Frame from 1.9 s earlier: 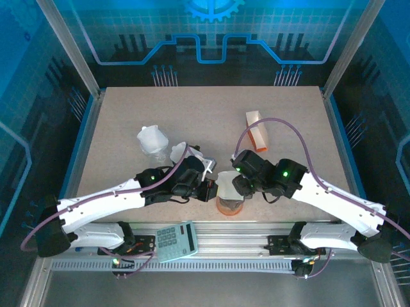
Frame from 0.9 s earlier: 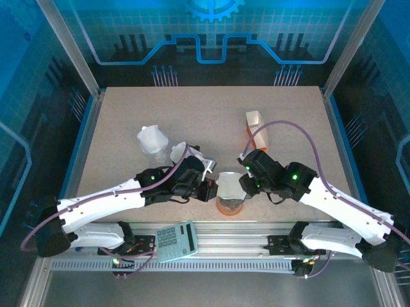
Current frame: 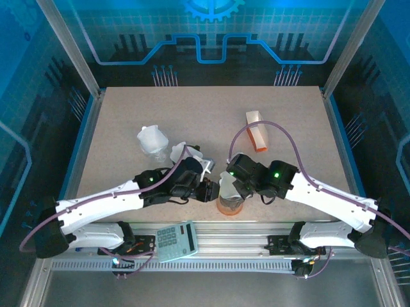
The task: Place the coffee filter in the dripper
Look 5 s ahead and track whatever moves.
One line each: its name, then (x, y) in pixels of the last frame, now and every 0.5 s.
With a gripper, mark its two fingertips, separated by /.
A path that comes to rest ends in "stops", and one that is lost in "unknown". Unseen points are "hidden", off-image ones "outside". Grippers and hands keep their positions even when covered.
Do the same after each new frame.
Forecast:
robot's left gripper: (214, 190)/(219, 191) (213, 183)/(227, 187) (213, 185)/(227, 188) (213, 187)/(220, 189) (215, 187)/(218, 188) (215, 187)/(218, 188) (215, 188)/(219, 188) (215, 189)/(220, 190) (204, 181)/(218, 183) (212, 182)/(221, 184) (219, 181)/(224, 182)
robot's right gripper: (244, 180)/(244, 180) (244, 181)/(244, 180) (243, 181)/(243, 181) (243, 181)/(243, 181) (239, 183)/(248, 177) (235, 186)/(250, 178) (235, 188)/(249, 181) (235, 191)/(248, 183) stops

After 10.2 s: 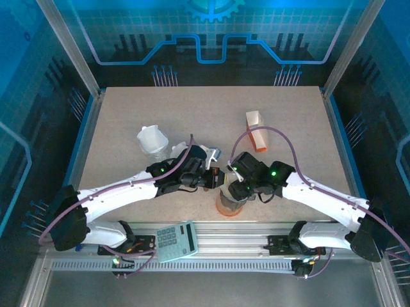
robot's left gripper: (225, 179)/(225, 179) (224, 179)/(224, 179) (219, 179)/(226, 180) (218, 178)/(226, 179) (217, 178)/(225, 180) (216, 178)/(225, 179) (214, 175)/(226, 176) (206, 167)/(222, 170) (175, 151)/(193, 152) (115, 138)/(121, 128) (126, 151)/(126, 149)
robot's right gripper: (234, 190)/(245, 183) (233, 190)/(245, 182) (232, 190)/(246, 181) (232, 191)/(246, 182) (232, 190)/(247, 179) (237, 181)/(254, 170) (240, 178)/(258, 169) (244, 174)/(263, 165) (251, 181)/(270, 173) stops

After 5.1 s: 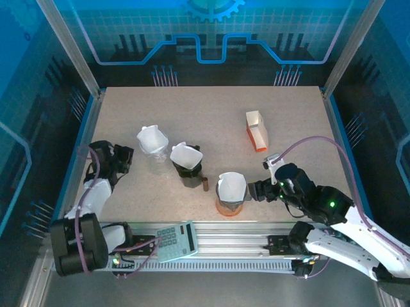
clear dripper with white filter: (154, 144) (154, 144) (162, 142) (166, 141) stops
robot's left gripper: (132, 152)/(132, 151) (145, 155)/(145, 155) (154, 154)/(154, 154) (158, 156)/(158, 156) (136, 154)/(138, 147) (117, 149)/(129, 131) (113, 148)/(134, 138) (122, 146)/(143, 140) (126, 145)/(147, 142) stops
robot's right gripper: (251, 183)/(270, 174) (253, 179)/(271, 171) (252, 179)/(271, 171) (252, 179)/(270, 171) (246, 173)/(270, 164) (258, 143)/(282, 144) (261, 143)/(285, 145) (262, 142)/(287, 144) (262, 141)/(286, 140) (267, 141)/(291, 139) (266, 147)/(288, 145)

